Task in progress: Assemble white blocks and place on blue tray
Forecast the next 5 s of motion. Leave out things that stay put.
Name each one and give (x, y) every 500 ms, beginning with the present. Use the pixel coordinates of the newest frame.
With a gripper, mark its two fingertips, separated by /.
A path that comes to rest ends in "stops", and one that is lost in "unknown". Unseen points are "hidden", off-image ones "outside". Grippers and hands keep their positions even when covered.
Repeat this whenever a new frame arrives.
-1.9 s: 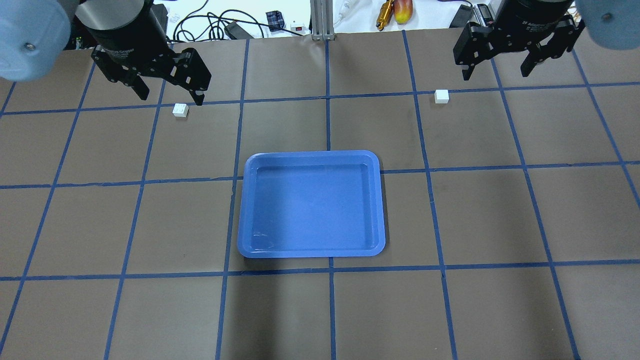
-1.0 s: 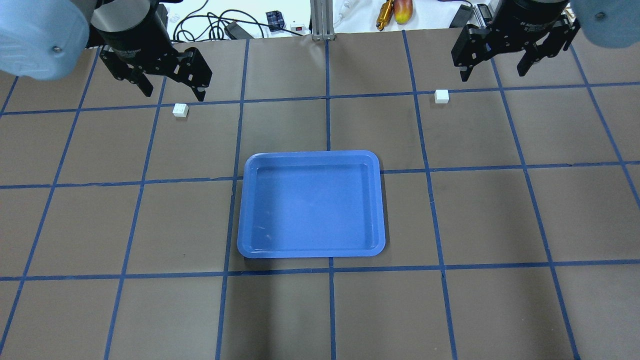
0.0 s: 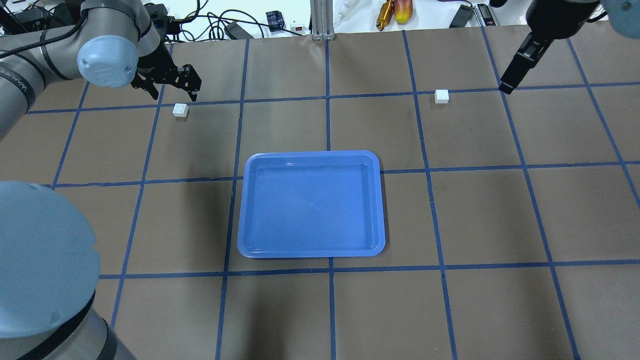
small white block: (180, 111) (180, 111) (180, 111) (180, 111) (184, 112) (198, 115) (212, 117) (236, 133) (273, 165) (296, 182) (301, 192)
robot's left gripper: (159, 97)/(194, 99) (159, 101)/(191, 102) (163, 101)/(194, 102) (165, 104)/(193, 106) (163, 108)/(188, 110) (171, 111)/(183, 112) (186, 108)/(198, 109) (232, 138)/(245, 139) (268, 168)/(282, 168) (294, 185)/(308, 184) (297, 194)/(311, 193)
robot's right gripper: (504, 90)/(528, 59) (541, 88)/(550, 52) (541, 91)/(538, 57) (501, 92)/(500, 63) (468, 99)/(469, 73) (455, 105)/(450, 78) (450, 105)/(444, 78) (448, 104)/(446, 77) (445, 105)/(444, 82) (444, 104)/(444, 83) (443, 100)/(443, 87)

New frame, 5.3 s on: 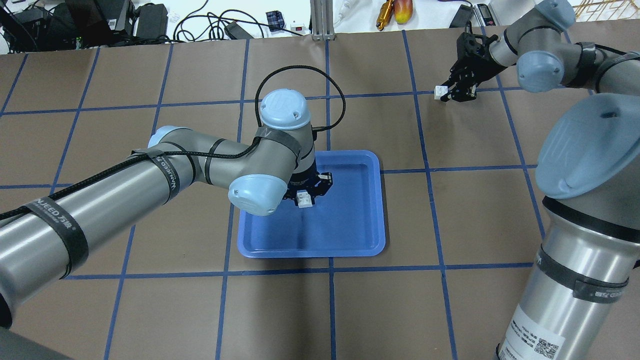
small white block: (441, 93) (429, 102) (418, 112) (408, 126) (402, 146) (372, 165) (353, 182) (340, 194) (335, 194) (330, 192) (324, 198)
robot's left gripper: (298, 202)/(312, 201) (301, 204)/(315, 203) (304, 206)/(318, 205) (301, 207)/(322, 205) (295, 192)/(315, 190) (290, 193)/(292, 192) (294, 201)/(294, 201) (298, 206)/(298, 206) stops
robot's right gripper: (443, 98)/(442, 88) (433, 88)/(432, 78) (423, 100)/(421, 88) (411, 134)/(408, 122) (405, 153)/(402, 141) (376, 172)/(373, 160) (350, 191)/(348, 178) (344, 203)/(342, 190) (337, 200)/(335, 187) (333, 200)/(332, 187) (328, 205)/(327, 192)

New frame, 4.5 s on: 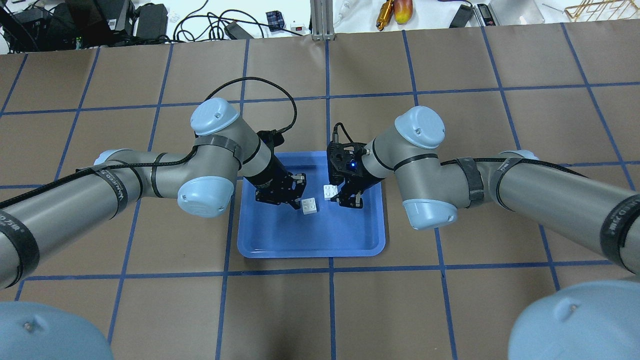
small white block: (331, 192) (325, 198) (322, 202) (321, 204) (324, 198) (325, 195) (325, 197) (324, 202) (324, 205) stops
robot's right gripper: (333, 199)/(332, 186) (328, 205)/(327, 192) (325, 209)/(324, 196) (324, 210)/(323, 198) (327, 214)/(326, 195) (331, 220)/(328, 187) (331, 222)/(328, 189) (328, 231)/(325, 199) (328, 233)/(325, 200) (329, 236)/(326, 203) (329, 229)/(326, 196)

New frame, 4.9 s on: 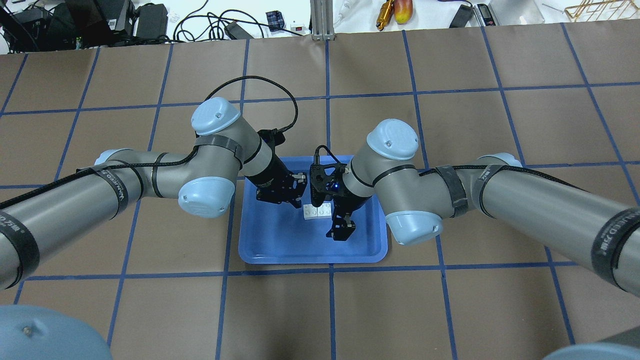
robot's left gripper: (299, 205)/(299, 205) (299, 205)/(299, 205) (299, 208)/(299, 208) (301, 214)/(301, 214) (303, 216)/(303, 216) (303, 215)/(303, 214) (296, 195)/(297, 195) (271, 157)/(271, 157) (236, 127)/(236, 127) (177, 113)/(178, 113) (135, 96)/(176, 96)
robot's right gripper: (329, 234)/(326, 200) (333, 208)/(331, 175) (378, 172)/(379, 136) (447, 150)/(452, 112) (468, 129)/(490, 94) (458, 110)/(500, 90) (466, 107)/(518, 99) (455, 105)/(509, 103) (452, 105)/(506, 103) stops

